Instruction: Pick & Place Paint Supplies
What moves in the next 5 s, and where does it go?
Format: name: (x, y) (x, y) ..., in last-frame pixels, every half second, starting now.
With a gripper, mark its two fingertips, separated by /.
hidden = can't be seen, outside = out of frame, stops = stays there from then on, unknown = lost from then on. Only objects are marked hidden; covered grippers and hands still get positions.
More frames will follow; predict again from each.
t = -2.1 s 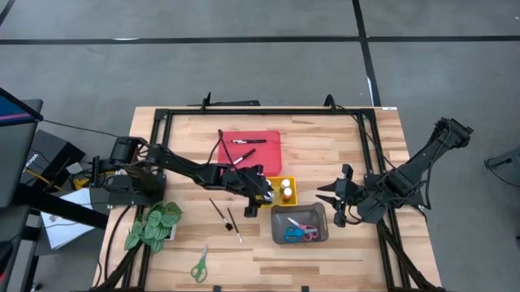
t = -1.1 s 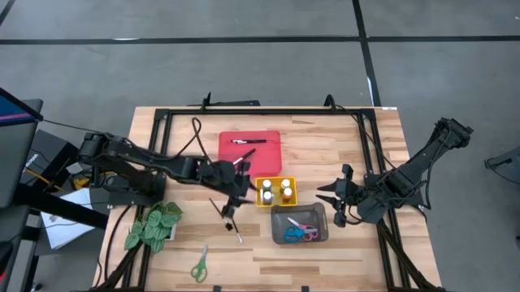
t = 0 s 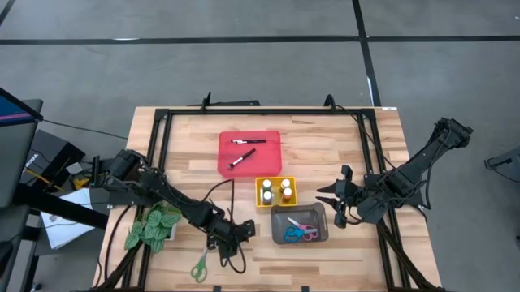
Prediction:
robot's left gripper: (248, 242)/(237, 245) (249, 240)/(239, 244) (247, 239)/(240, 242) (247, 240)/(245, 241) (247, 241)/(244, 243) (248, 241)/(245, 242) (248, 238)/(246, 240) (246, 237)/(244, 239) stops

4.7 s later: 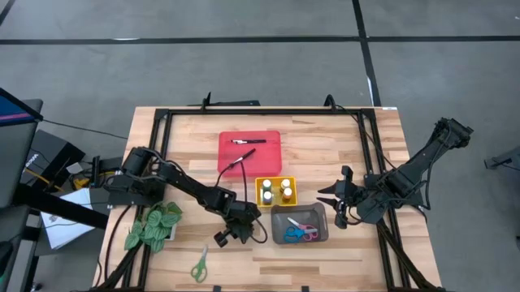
thin paintbrush with pale bristles: hidden hidden hidden hidden hidden (230, 152) (240, 156) (244, 158) (248, 160) (251, 162) (256, 163)
robot's left gripper: (243, 236)/(243, 236) (244, 235)/(244, 235) (254, 212)/(254, 212) (263, 168)/(263, 168) (253, 140)/(253, 140) (233, 133)/(233, 133) (239, 141)/(239, 141) (240, 152)/(240, 152) (248, 153)/(248, 153) stops
robot's right gripper: (317, 198)/(318, 192) (317, 198)/(318, 192) (317, 198)/(318, 192) (317, 198)/(318, 192) (318, 197)/(319, 191) (318, 191)/(319, 185) (294, 174)/(296, 168) (271, 173)/(272, 163) (254, 175)/(255, 162) (252, 176)/(252, 166) (253, 171)/(253, 171)

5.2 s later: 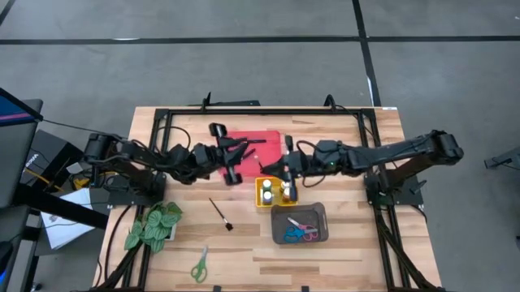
thin paintbrush with pale bristles: (260, 164) (262, 151) (262, 146) (258, 151) (253, 152) (251, 152) (250, 150) (249, 144) (249, 127) hidden hidden
robot's left gripper: (248, 140)/(249, 143) (255, 145)/(257, 149) (256, 157)/(254, 157) (257, 160)/(255, 158) (258, 160)/(256, 158) (257, 158)/(256, 157) (257, 154)/(256, 153) (253, 147)/(253, 147) (243, 121)/(243, 121) (248, 93)/(248, 93) (243, 130)/(243, 130)
robot's right gripper: (260, 170)/(260, 169) (266, 161)/(266, 161) (267, 159)/(267, 159) (267, 162)/(267, 161) (260, 165)/(260, 165) (260, 166)/(260, 166) (260, 167)/(260, 167) (258, 167)/(258, 163) (261, 167)/(261, 158) (274, 160)/(274, 150) (283, 177)/(282, 168)

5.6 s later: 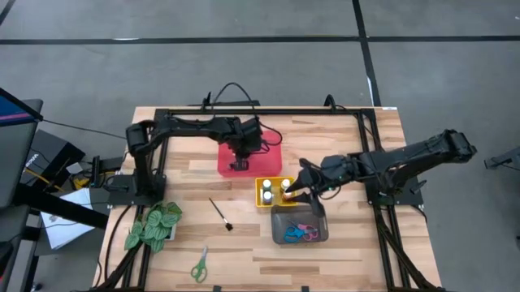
robot's left gripper: (248, 154)/(248, 154) (246, 147)/(246, 147) (244, 143)/(244, 144) (245, 142)/(245, 144) (244, 138)/(244, 142) (232, 144)/(231, 150) (236, 180)/(232, 190) (235, 215)/(230, 224) (231, 224)/(226, 232) (231, 226)/(227, 231) (230, 225)/(230, 226)

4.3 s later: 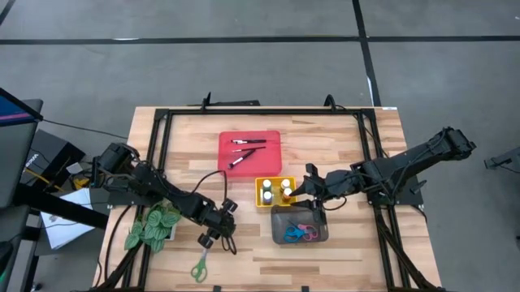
wide paintbrush with black bristles: hidden hidden hidden hidden hidden (260, 184) (262, 185) (264, 185) (266, 182) (269, 172) (272, 163)
robot's left gripper: (231, 225)/(227, 232) (231, 225)/(229, 228) (230, 225)/(230, 226) (237, 207)/(237, 208) (253, 186)/(253, 186) (260, 181)/(260, 182) (264, 183)/(264, 184) (265, 182)/(265, 183) (267, 174)/(266, 178) (271, 164)/(270, 174) (269, 157)/(270, 166)
robot's right gripper: (291, 204)/(290, 196) (291, 204)/(290, 196) (291, 204)/(290, 196) (292, 204)/(291, 196) (291, 204)/(290, 196) (281, 196)/(280, 187) (272, 186)/(271, 177) (267, 187)/(266, 179) (268, 189)/(268, 188) (272, 185)/(272, 185) (272, 170)/(272, 170)

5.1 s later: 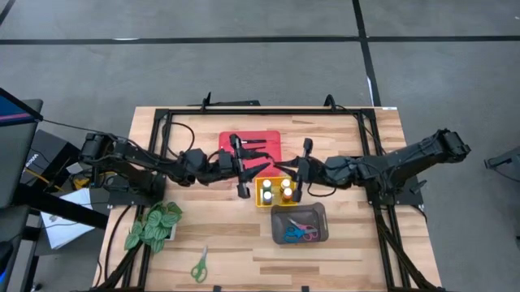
wide paintbrush with black bristles: (273, 161) (272, 156) (271, 152) (271, 148) (263, 154) (264, 157) (263, 156) (263, 154) (261, 149) (253, 134) (236, 113)
robot's left gripper: (268, 154)/(270, 162) (268, 149)/(270, 158) (262, 138)/(265, 145) (264, 164)/(262, 165) (264, 164)/(262, 163) (266, 163)/(263, 161) (268, 164)/(266, 162) (269, 158)/(267, 156) (266, 152)/(266, 152) (259, 137)/(259, 137) (240, 111)/(240, 111)
robot's right gripper: (273, 166)/(273, 166) (268, 162)/(268, 162) (272, 159)/(272, 159) (275, 158)/(275, 158) (271, 166)/(271, 166) (271, 169)/(271, 169) (271, 168)/(271, 168) (271, 169)/(271, 169) (269, 170)/(269, 169) (269, 173)/(269, 162) (279, 185)/(279, 176)

